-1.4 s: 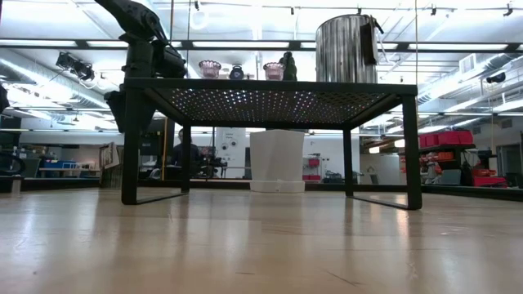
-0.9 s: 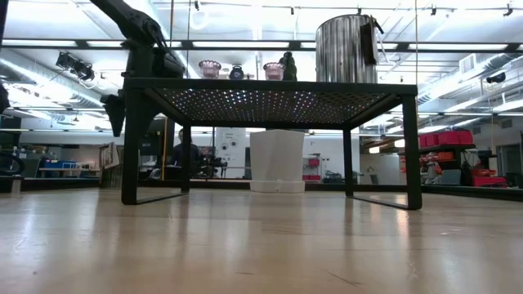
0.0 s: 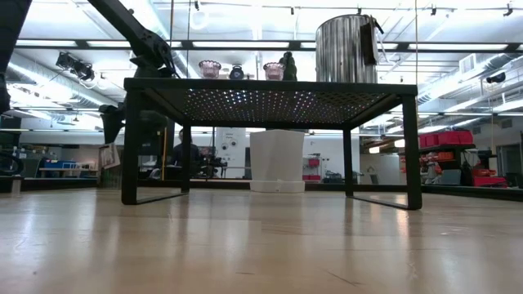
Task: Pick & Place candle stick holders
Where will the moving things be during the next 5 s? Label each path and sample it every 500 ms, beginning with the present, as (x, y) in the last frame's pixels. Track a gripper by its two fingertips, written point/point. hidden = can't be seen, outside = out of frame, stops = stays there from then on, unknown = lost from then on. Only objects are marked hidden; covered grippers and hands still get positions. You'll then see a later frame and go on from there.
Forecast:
shiny steel candle holder with tag: (117, 167) (117, 167) (117, 167) (115, 167) (112, 167) (111, 165) (121, 150) (143, 127) hidden (196, 67) (210, 48)
robot's left gripper: (107, 149)/(129, 154) (110, 150)/(133, 155) (110, 154)/(133, 159) (102, 159)/(126, 164) (103, 160)/(126, 164) (100, 159)/(123, 163) (109, 142)/(131, 145) (135, 119)/(155, 118) (162, 104)/(181, 99) (180, 81)/(198, 70) (198, 52)/(214, 33)

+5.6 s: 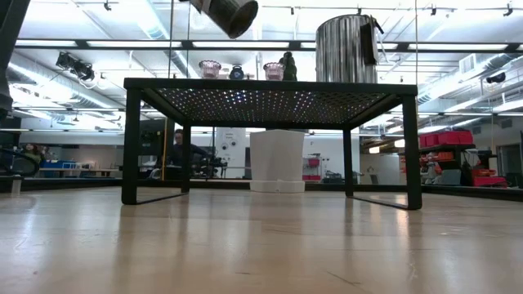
shiny steel candle holder with tag: (230, 11) (243, 0) (252, 17) (261, 34) (255, 42) (254, 44) stops
robot's left gripper: (214, 12)/outside outside (245, 15)/outside (248, 37)/outside (245, 49)/(256, 18) (246, 49)/(255, 21) (248, 53)/(258, 25) (246, 56)/(257, 24) (245, 56)/(257, 24) (245, 56)/(258, 23) (244, 50)/(256, 12)

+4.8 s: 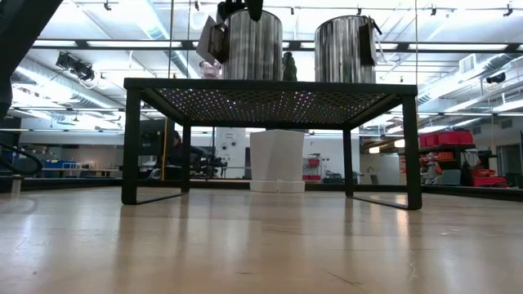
robot's left gripper: (244, 51)/(256, 14) (244, 50)/(256, 12) (242, 26)/outside outside outside outside outside outside outside outside outside

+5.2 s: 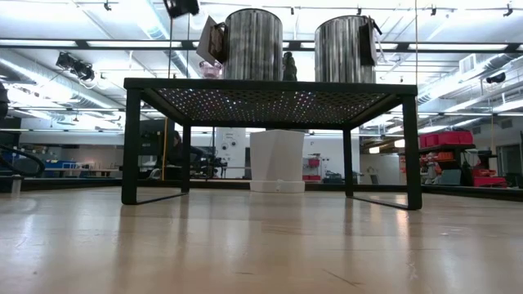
shiny steel candle holder with tag: (254, 47) (254, 47) (263, 47) (271, 47) stops
robot's left gripper: (197, 9)/(197, 9) (207, 44)/(207, 44) (227, 48)/(227, 48) (239, 42)/(239, 42) (211, 43)/(211, 43) outside outside outside outside outside outside

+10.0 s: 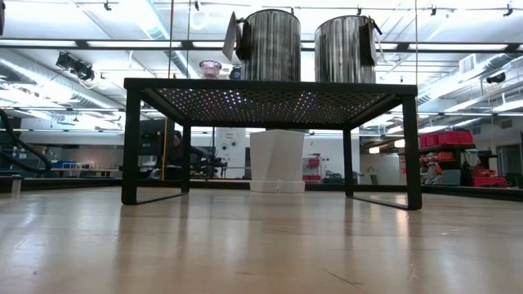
steel candle holder with orange label: hidden hidden hidden hidden hidden hidden (26, 36) (127, 26) (174, 40) (193, 38) (191, 42)
robot's left gripper: outside outside outside outside outside outside (63, 15)/outside (162, 20)/outside (189, 42)/(154, 16) (208, 41)/(176, 14) (207, 54)/(174, 29)

